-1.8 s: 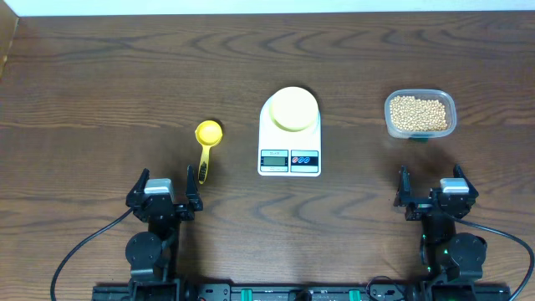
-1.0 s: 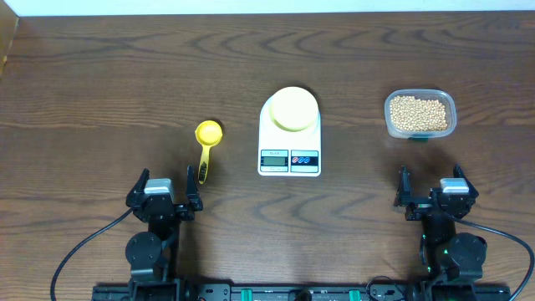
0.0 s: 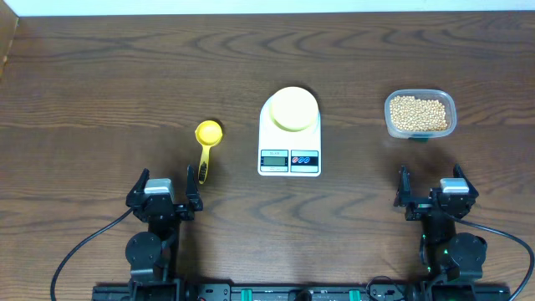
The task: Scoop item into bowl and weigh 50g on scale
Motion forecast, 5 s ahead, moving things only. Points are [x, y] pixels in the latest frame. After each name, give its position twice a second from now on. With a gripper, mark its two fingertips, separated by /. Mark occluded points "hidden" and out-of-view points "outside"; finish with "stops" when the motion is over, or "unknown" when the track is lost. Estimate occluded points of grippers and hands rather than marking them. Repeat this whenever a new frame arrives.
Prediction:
robot's left gripper: [149, 171]/[190, 169] [149, 171]/[190, 169] [149, 171]/[190, 169] [154, 169]/[194, 169] [165, 168]/[201, 168] [153, 160]/[194, 163] [151, 161]/[194, 163] [175, 153]/[212, 149] [179, 160]/[213, 150] [172, 173]/[200, 146] [165, 180]/[198, 161]

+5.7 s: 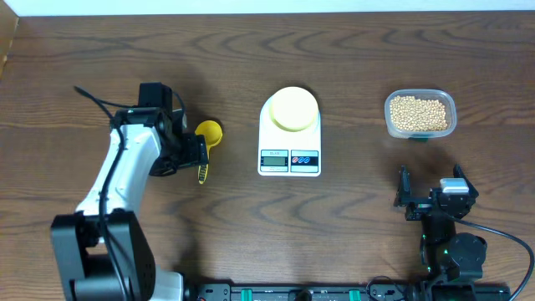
yellow measuring scoop: [207, 145] [207, 145] [207, 145] [207, 145] [207, 146] [207, 146] [202, 139] [203, 127] [215, 117] [224, 109] [225, 105]
robot's left gripper: [172, 166]/[203, 159] [185, 159]/[208, 155] [188, 157]/[210, 154] [198, 165]/[217, 164] [205, 164]/[213, 164] [207, 164]/[211, 164] [204, 159]/[208, 158] [208, 143]/[211, 141] [230, 133]/[232, 129] [239, 122]/[239, 117] [239, 117]/[239, 112]
robot's right gripper: [404, 167]/[452, 167] [404, 167]/[452, 167] [404, 167]/[452, 167] [404, 167]/[452, 167] [404, 167]/[452, 167] [404, 167]/[452, 167] [404, 167]/[452, 167] [404, 167]/[452, 167] [404, 167]/[452, 167] [389, 169]/[432, 163] [419, 165]/[464, 153]

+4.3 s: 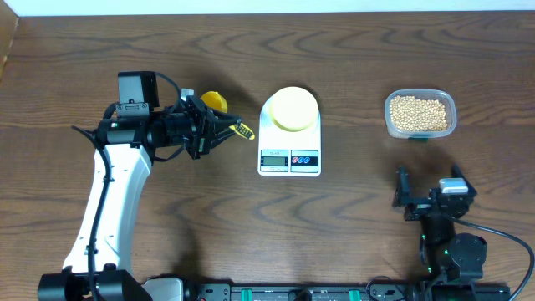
yellow measuring scoop: [223, 112] [225, 105] [225, 105] [225, 105] [232, 78] [251, 61] [263, 61] [272, 65] [275, 65] [277, 62] [278, 59]
robot's left gripper: [238, 125]/[239, 121] [239, 117]/[239, 113] [239, 117]/[239, 112] [239, 117]/[239, 112] [247, 87]/[246, 82] [272, 71]/[272, 66] [285, 73]/[285, 69] [292, 76]/[292, 72] [296, 78]/[296, 73] [296, 78]/[296, 73] [297, 88]/[298, 64]
robot's right gripper: [401, 168]/[449, 166] [402, 164]/[444, 153] [444, 153]/[503, 143] [413, 70]/[469, 53] [323, 80]/[344, 60] [296, 72]/[314, 73] [292, 81]/[305, 79] [293, 83]/[302, 81] [295, 82]/[300, 81] [298, 81]/[298, 81] [304, 74]/[304, 74]

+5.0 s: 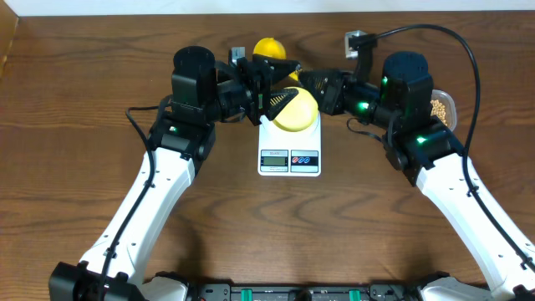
yellow measuring scoop: [278, 59] [336, 64] [393, 68] [431, 90] [429, 115] [428, 121] [429, 122] [428, 122] [429, 118] [430, 114] [431, 111]
robot's left gripper: [297, 88]/[298, 64] [280, 79]/[284, 58] [258, 112]/[271, 96] [215, 113]/[233, 105] [213, 115]/[230, 109] [229, 114]/[234, 113] [230, 117]/[232, 117] [244, 133]/[245, 133] [275, 169]/[277, 170] [283, 169]/[285, 169] [286, 167]/[287, 167]
robot's right gripper: [304, 74]/[304, 74] [356, 70]/[356, 70] [410, 74]/[410, 74] [444, 100]/[444, 100] [434, 124]/[434, 124] [432, 127]/[432, 127] [435, 128]/[435, 128] [434, 128]/[434, 128] [434, 126]/[434, 126] [437, 118]/[437, 118] [438, 121]/[438, 121]

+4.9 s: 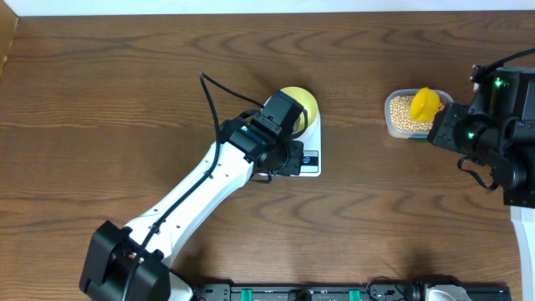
robot's left gripper: [289, 164]/[290, 164] [263, 173]/[265, 173] [275, 168]/[276, 168] [290, 175]/[291, 175] [290, 171]/[291, 171] [294, 163]/[295, 164] [293, 163]/[294, 163] [292, 157]/[294, 157] [290, 162]/[292, 162] [294, 161]/[295, 161] [290, 167]/[292, 167]

